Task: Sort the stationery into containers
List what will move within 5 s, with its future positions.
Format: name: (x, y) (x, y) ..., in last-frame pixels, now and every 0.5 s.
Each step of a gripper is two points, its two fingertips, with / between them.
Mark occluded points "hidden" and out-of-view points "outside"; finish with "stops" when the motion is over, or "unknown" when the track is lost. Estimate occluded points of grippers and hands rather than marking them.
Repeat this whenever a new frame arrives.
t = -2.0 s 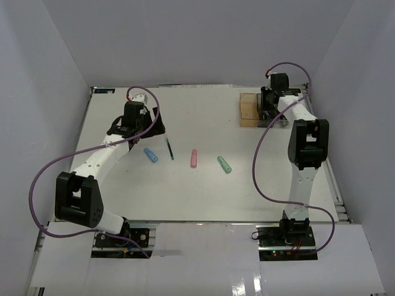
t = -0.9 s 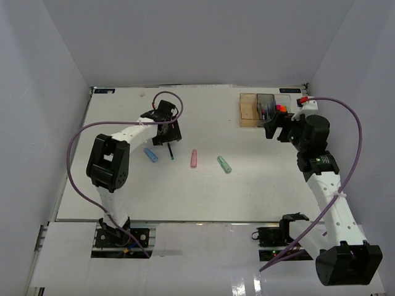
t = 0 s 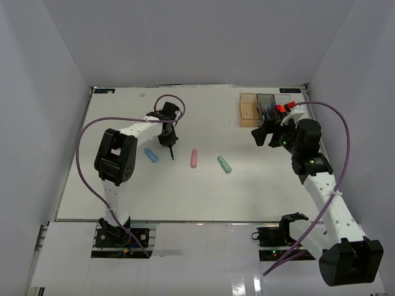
green pen: (170, 148) (196, 140) (203, 136) (207, 134) (212, 131) hidden hidden hidden (260, 112) stops
robot's left gripper: (170, 146)/(171, 145) (197, 138)/(198, 137) (205, 132)/(206, 132) (207, 132)/(208, 132) (203, 133)/(210, 132) (155, 111)/(170, 106) (139, 122)/(156, 118) (139, 122)/(156, 118) (139, 122)/(156, 118) (131, 122)/(149, 116) (127, 122)/(145, 116)
robot's right gripper: (252, 131)/(270, 129) (212, 150)/(226, 143) (201, 146)/(213, 141) (201, 143)/(204, 141) (205, 142)/(206, 141) (250, 110)/(251, 110) (267, 107)/(268, 107) (263, 114)/(270, 114) (242, 114)/(260, 109) (219, 165)/(234, 156) (221, 170)/(229, 164)

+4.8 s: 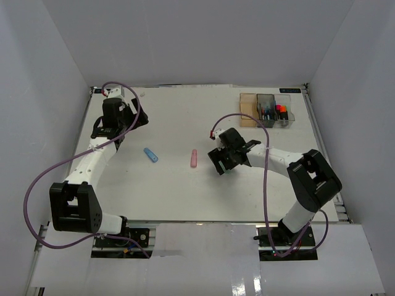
green correction tape: (224, 164) hidden hidden hidden hidden (252, 113) (252, 113) hidden hidden (252, 113) (252, 113)
pink correction tape: (194, 158) (194, 158) (194, 158) (194, 158) (194, 158) (194, 158) (194, 157) (213, 142) (243, 117) hidden (246, 112)
robot's left gripper: (128, 122)/(146, 116) (126, 122)/(144, 116) (125, 122)/(143, 116) (125, 122)/(142, 116) (125, 122)/(142, 115) (125, 123)/(142, 115) (124, 123)/(141, 115) (121, 123)/(138, 115) (122, 123)/(138, 115) (123, 127)/(139, 118) (133, 144)/(149, 135)
robot's right gripper: (218, 170)/(231, 161) (223, 167)/(227, 164) (234, 121)/(239, 119) (245, 108)/(253, 108) (232, 119)/(246, 117) (198, 155)/(212, 151) (188, 159)/(201, 155) (201, 157)/(205, 156) (241, 117)/(246, 117) (244, 104)/(253, 103) (245, 104)/(266, 102)

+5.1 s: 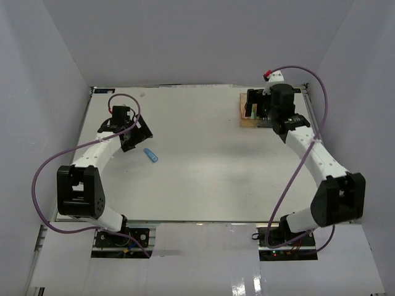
blue correction tape: (151, 155) (151, 155) (152, 155) (165, 150) (187, 140) (195, 136) (204, 133) (226, 127) hidden (243, 111) (243, 111)
robot's left gripper: (135, 146)/(151, 136) (142, 160)/(156, 152) (145, 156)/(152, 152) (162, 148)/(167, 146) (188, 141)/(193, 139) (195, 138)/(199, 136) (192, 138)/(201, 135) (154, 130)/(171, 124) (138, 140)/(157, 136) (136, 138)/(156, 135) (128, 132)/(148, 129)
robot's right gripper: (246, 106)/(266, 104) (242, 137)/(260, 133) (240, 135)/(258, 131) (219, 148)/(234, 141) (193, 153)/(206, 145) (190, 147)/(198, 143) (194, 143)/(195, 142) (230, 128)/(232, 128) (247, 100)/(250, 100) (247, 105)/(260, 104) (282, 107)/(307, 107)

